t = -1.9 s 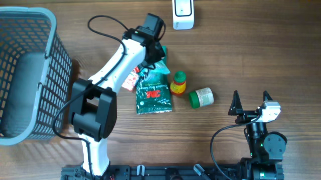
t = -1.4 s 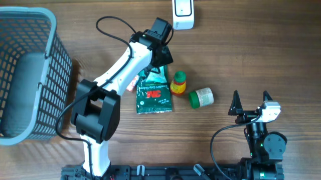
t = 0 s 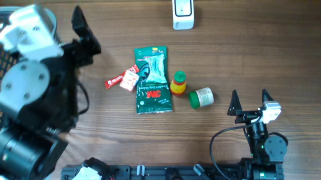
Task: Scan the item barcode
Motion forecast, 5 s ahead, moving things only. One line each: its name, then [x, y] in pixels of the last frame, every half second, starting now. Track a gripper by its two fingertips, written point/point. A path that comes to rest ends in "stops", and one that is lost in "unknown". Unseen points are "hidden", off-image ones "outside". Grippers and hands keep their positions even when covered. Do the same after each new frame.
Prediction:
white jar with green lid: [201, 98] [201, 98] [201, 98] [201, 98] [201, 98] [201, 98] [201, 98] [201, 98] [201, 98] [199, 91] [203, 81]
robot's left gripper: [35, 22]/[78, 11] [23, 30]/[71, 17] [19, 19]/[67, 6] [6, 23]/[61, 13] outside/[26, 38] outside/[20, 63] stops
robot's right gripper: [234, 91]/[261, 89] [237, 89]/[258, 86] [240, 88]/[247, 91] [238, 87]/[244, 92] [225, 67]/[238, 78] [215, 64]/[229, 83] [196, 79]/[204, 101] [200, 84]/[208, 104] [201, 89]/[207, 103] [200, 80]/[208, 92] [211, 73]/[215, 88]

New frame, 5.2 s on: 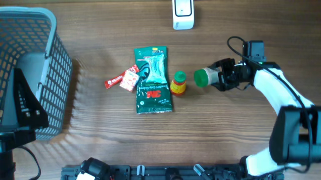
white jar with green lid: [207, 76] [194, 71] [194, 73] [194, 74] [194, 74] [195, 75] [196, 76] [197, 77] [189, 70] [181, 61] [183, 63]
robot's right gripper: [208, 68]/[211, 82] [197, 63]/[198, 78] [203, 63]/[203, 83] [211, 49]/[216, 70] [194, 42]/[214, 55] [187, 54]/[210, 59] [184, 67]/[206, 67] [187, 76]/[206, 76] [182, 63]/[198, 69] [174, 55]/[186, 64] [175, 59]/[191, 70]

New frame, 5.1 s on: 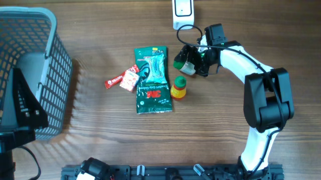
white jar with green lid: [185, 64] [185, 67] [203, 75] [204, 75] [205, 75] [205, 75] [205, 76] [205, 76] [204, 76] [203, 71] [201, 61]
robot's left gripper: outside/[19, 64] outside/[19, 64] outside/[19, 64] outside/[20, 64] outside/[20, 64] outside/[19, 64] outside/[21, 58] [24, 98]/[71, 102] [32, 108]/[76, 114] stops
robot's right gripper: [176, 60]/[192, 71] [176, 63]/[192, 72] [200, 64]/[217, 80] [198, 50]/[222, 55] [186, 71]/[205, 63] [192, 74]/[210, 65] [192, 73]/[209, 64] [192, 73]/[208, 64] [192, 74]/[207, 66] [191, 69]/[204, 65] [192, 51]/[207, 51]

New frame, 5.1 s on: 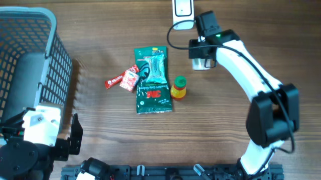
white jar with green lid: [201, 60] [215, 57] [225, 58] [229, 62] [229, 63] [228, 66] hidden [225, 68] [224, 69] [222, 70] [221, 73]
robot's right gripper: [195, 50]/[210, 50] [213, 37]/[228, 44] [222, 31]/[236, 39] [225, 52]/[238, 60] [226, 51]/[242, 62] [214, 56]/[236, 66] [216, 47]/[243, 50] [216, 55]/[241, 54] [215, 63]/[236, 63] [218, 63]/[233, 70] [205, 66]/[215, 87]

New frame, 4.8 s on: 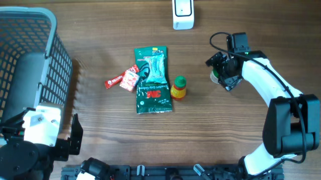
white jar with green lid: [221, 73] [221, 73] [221, 73] [218, 73] [212, 72] [205, 71] stops
robot's right gripper: [208, 65]/[220, 84] [206, 59]/[215, 81] [239, 64]/[240, 64] [235, 68]/[235, 68] [219, 82]/[220, 82] [203, 81]/[203, 82] [200, 54]/[215, 70] [205, 39]/[224, 55] [197, 56]/[217, 67] [195, 61]/[215, 71] [197, 67]/[215, 75]

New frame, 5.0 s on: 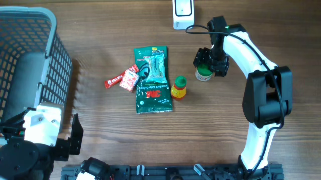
white jar with green lid: [205, 71] [204, 71] [204, 71] [202, 71] [203, 71] [205, 70] [205, 68] [206, 60] [207, 51] [217, 61] [219, 56]
robot's right gripper: [197, 67]/[215, 75] [197, 66]/[213, 77] [199, 66]/[211, 75] [190, 67]/[201, 76] [200, 62]/[207, 75] [198, 63]/[204, 76] [200, 57]/[207, 69] [211, 41]/[223, 51] [198, 47]/[213, 51] [210, 58]/[228, 62] [204, 46]/[222, 49]

